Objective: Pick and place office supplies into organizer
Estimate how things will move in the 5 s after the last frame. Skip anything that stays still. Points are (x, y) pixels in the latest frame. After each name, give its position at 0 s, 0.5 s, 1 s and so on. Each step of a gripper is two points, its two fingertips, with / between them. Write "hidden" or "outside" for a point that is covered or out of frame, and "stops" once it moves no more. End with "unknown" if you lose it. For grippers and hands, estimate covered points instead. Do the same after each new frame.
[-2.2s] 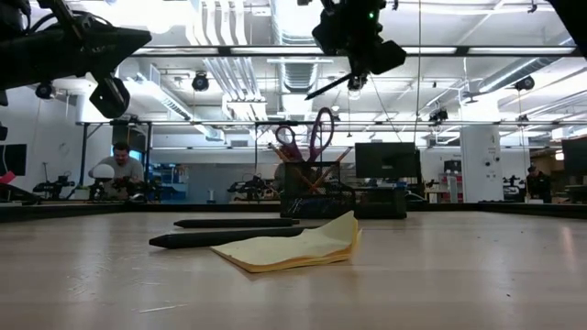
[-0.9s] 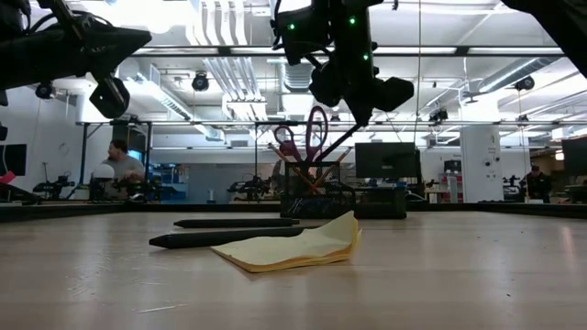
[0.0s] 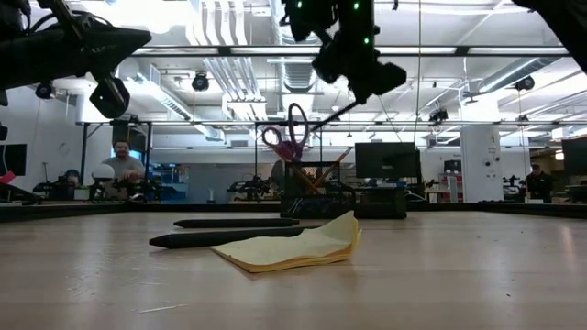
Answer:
black pen: (334, 116) (331, 140) (329, 150) (319, 176) (317, 182) stops
black pen: (237, 223) (237, 223) (237, 223) (237, 223) (237, 223) (237, 223) (237, 223) (243, 222) (251, 220) (258, 219) (258, 219)
right gripper: (359, 103)/(364, 104) (351, 126)/(357, 127) (351, 136)/(357, 137) (337, 123)/(345, 131) (317, 149)/(326, 156) (295, 183)/(304, 189) (273, 218)/(283, 221) (272, 197)/(280, 200) (272, 164)/(278, 167) (271, 152)/(276, 155) (266, 213)/(271, 217)

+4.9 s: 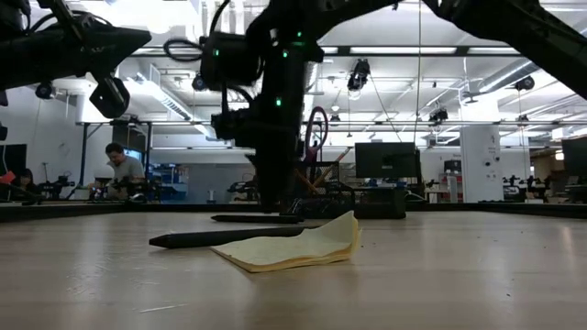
black pen: (258, 219) (258, 219) (282, 164) (306, 109) (326, 122) (329, 151) (322, 168) (314, 175) (314, 175) hidden hidden
yellow sticky note pad: (292, 247) (292, 247) (292, 247) (292, 247) (292, 247) (292, 247) (292, 247) (292, 247) (292, 247) (292, 247) (298, 233)
right gripper: (265, 211)/(270, 215) (271, 222)/(277, 224) (296, 166)/(301, 168) (321, 110)/(326, 111) (349, 110)/(354, 111) (350, 133)/(355, 134) (339, 145)/(346, 147) (333, 142)/(343, 142) (327, 154)/(343, 152) (294, 207)/(315, 210) (292, 228)/(313, 232)

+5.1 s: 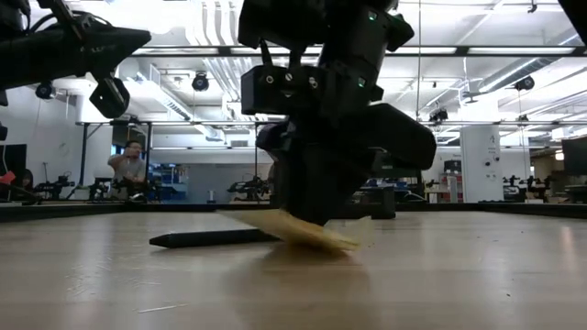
black pen: (234, 237) (260, 227) (301, 131) (318, 116) (313, 148) (308, 160) (307, 175) stops
yellow sticky note pad: (299, 230) (314, 227) (316, 223) stops
left gripper: (150, 33)/(151, 39) (150, 33)/(151, 39) (150, 33)/(151, 39) (150, 33)/(151, 39) (150, 33)/(151, 39) (150, 33)/(151, 39) (150, 33)/(151, 39) (151, 34)/(152, 40) (152, 36)/(153, 43) (157, 46)/(158, 52) (162, 55)/(162, 58)
right gripper: (293, 231)/(314, 235) (305, 225)/(316, 226) (328, 124)/(335, 126) (343, 102)/(348, 103) (335, 130)/(340, 131) (316, 134)/(323, 139) (332, 125)/(337, 129) (314, 137)/(329, 141) (293, 157)/(316, 161) (289, 149)/(311, 153) (289, 125)/(316, 131)

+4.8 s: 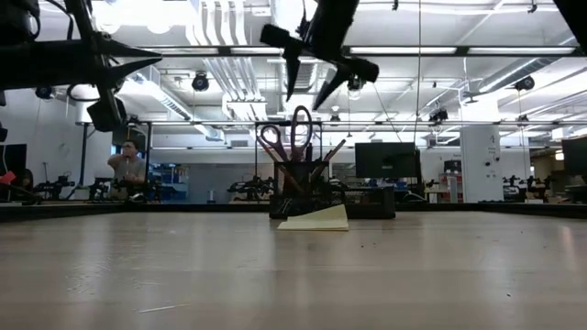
black pen: (306, 178) (306, 178) (306, 178) (305, 177) (303, 176) (300, 174) (298, 169) (296, 164) (295, 165) (295, 173) (295, 181)
black mesh desk organizer: (328, 193) (328, 193) (328, 193) (326, 193) (324, 193) (322, 193) (320, 194) stops
left gripper: (161, 55)/(161, 59) (162, 54)/(162, 57) (162, 51)/(162, 55) (161, 49)/(161, 53) (161, 48)/(161, 52) (161, 46)/(161, 50) (159, 42)/(160, 46) (158, 37)/(159, 42) (156, 34)/(157, 38) (155, 31)/(157, 35) (154, 29)/(156, 33)
right gripper: (286, 103)/(313, 111) (294, 159)/(322, 161) (296, 169)/(313, 177) (296, 170)/(308, 177) (295, 169)/(303, 173) (294, 166)/(300, 167) (294, 155)/(299, 156) (293, 145)/(298, 145) (292, 136)/(298, 135) (289, 131)/(302, 128) (287, 126)/(305, 121)

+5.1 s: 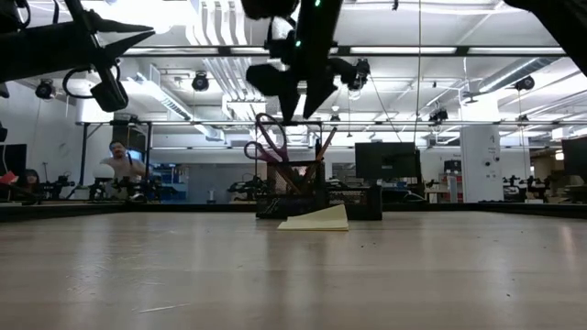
yellow sticky note pad: (316, 221) (316, 221) (316, 221) (318, 221) (323, 206) (324, 140) (349, 150) (347, 187) (348, 201) (349, 207) (349, 207)
left gripper: (154, 28)/(156, 32) (154, 28)/(156, 32) (154, 28)/(156, 32) (154, 28)/(156, 32) (154, 28)/(156, 32) (154, 27)/(156, 31) (154, 27)/(156, 31) (150, 24)/(152, 28) (150, 24)/(152, 28) (150, 23)/(152, 28) (148, 18)/(149, 22)
right gripper: (286, 125)/(305, 119) (326, 169)/(332, 177) (322, 199)/(328, 204) (331, 219)/(335, 222) (335, 206)/(340, 207) (333, 134)/(338, 135) (356, 143)/(360, 145) (347, 181)/(349, 182) (352, 179)/(355, 182) (359, 142)/(365, 147) (326, 44)/(338, 58)

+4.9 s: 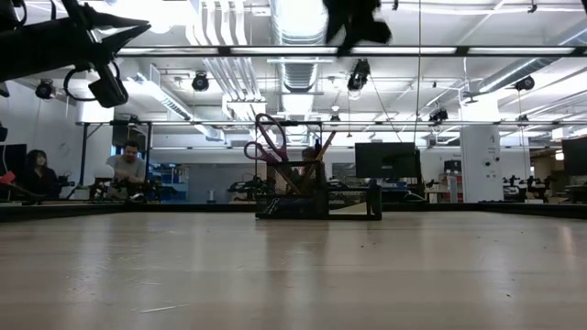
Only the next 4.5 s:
left gripper: (150, 22)/(151, 26) (140, 4)/(142, 8) (138, 5)/(140, 10) (135, 7)/(138, 12) (141, 28)/(144, 35) (131, 13)/(134, 19) (124, 0)/(129, 6) stops
right gripper: (326, 44)/(338, 58) outside outside (491, 30)/(475, 54) (480, 59)/(466, 82) (503, 46)/(479, 68) (522, 26)/(493, 48) (523, 26)/(499, 48) (521, 30)/(500, 54) (519, 32)/(498, 58)

